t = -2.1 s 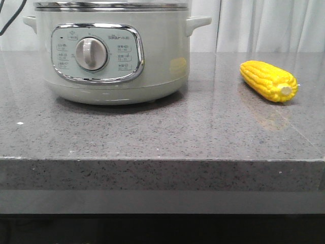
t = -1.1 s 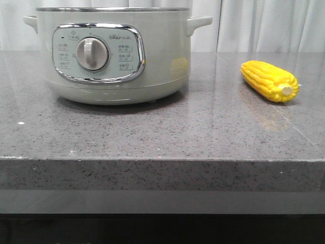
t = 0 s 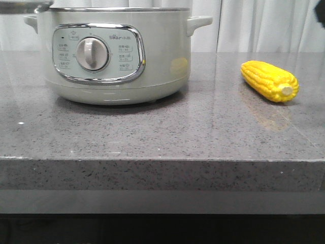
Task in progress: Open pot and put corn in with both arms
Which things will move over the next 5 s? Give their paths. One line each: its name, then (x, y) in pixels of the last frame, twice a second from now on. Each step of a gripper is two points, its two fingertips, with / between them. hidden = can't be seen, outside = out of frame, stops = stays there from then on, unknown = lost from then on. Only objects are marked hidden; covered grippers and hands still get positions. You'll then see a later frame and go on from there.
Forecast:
yellow corn cob: (268, 81) (270, 81) (271, 81) (273, 76) (278, 23) hidden hidden hidden hidden hidden hidden
right gripper: outside outside outside (257, 83)/(281, 78) outside outside outside (111, 27)/(137, 23) (108, 24)/(140, 21) (113, 4)/(143, 9) outside

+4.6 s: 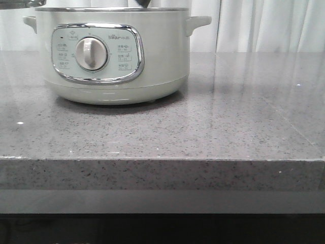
glass pot lid with steel rim: (18, 4) hidden hidden (109, 0) (111, 2) (111, 3) stops

